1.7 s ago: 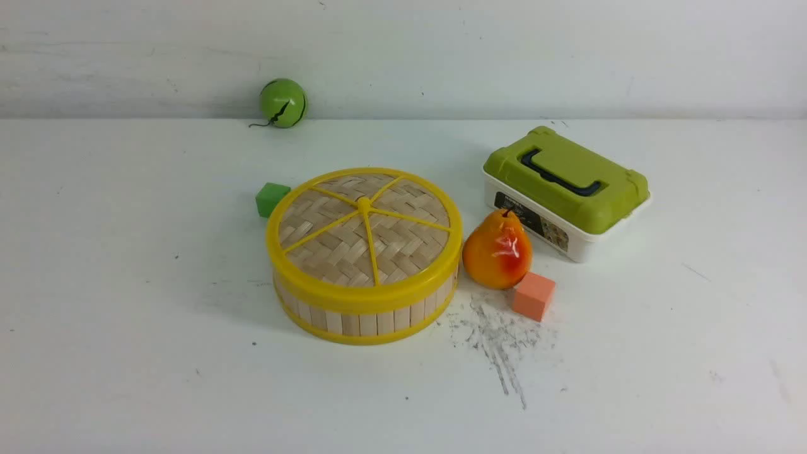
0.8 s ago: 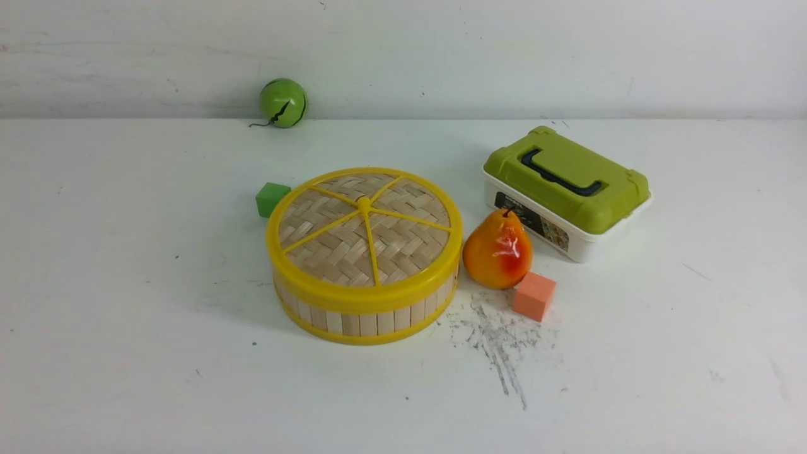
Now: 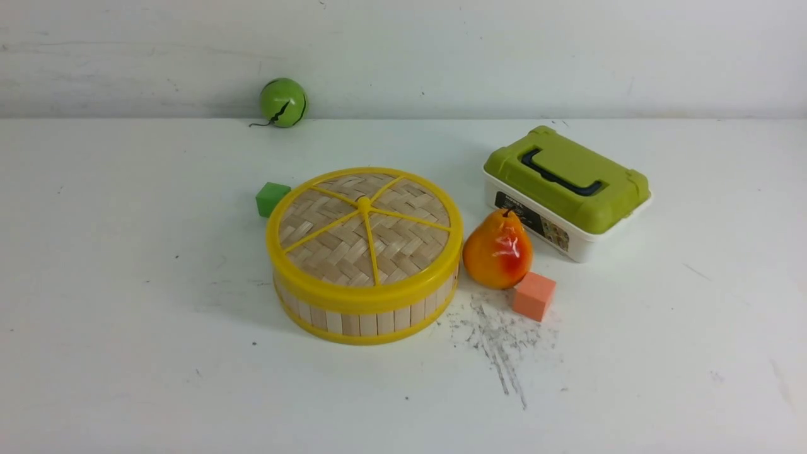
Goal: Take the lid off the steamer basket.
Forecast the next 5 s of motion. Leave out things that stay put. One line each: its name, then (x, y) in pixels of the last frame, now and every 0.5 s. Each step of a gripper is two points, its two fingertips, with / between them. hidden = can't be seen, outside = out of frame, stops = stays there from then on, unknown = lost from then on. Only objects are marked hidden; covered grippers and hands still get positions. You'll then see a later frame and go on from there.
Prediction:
yellow-rimmed woven steamer lid: (364, 233) (364, 233) (364, 233) (364, 233) (364, 233) (364, 233) (364, 233) (364, 233) (333, 226) (174, 187) (135, 219)
robot's left gripper: outside outside/(6, 420) outside outside (121, 384)/(121, 384) (312, 225)/(312, 225) (357, 166)/(383, 172) (358, 197)/(385, 202) (360, 197)/(371, 199) (114, 1)/(130, 3) (142, 238)/(153, 237)

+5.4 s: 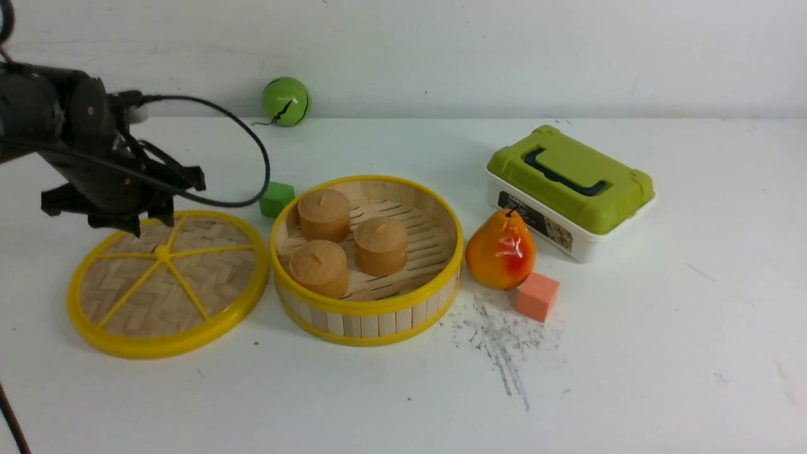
robot's left gripper: (140, 224)/(170, 219) outside outside outside outside outside stops

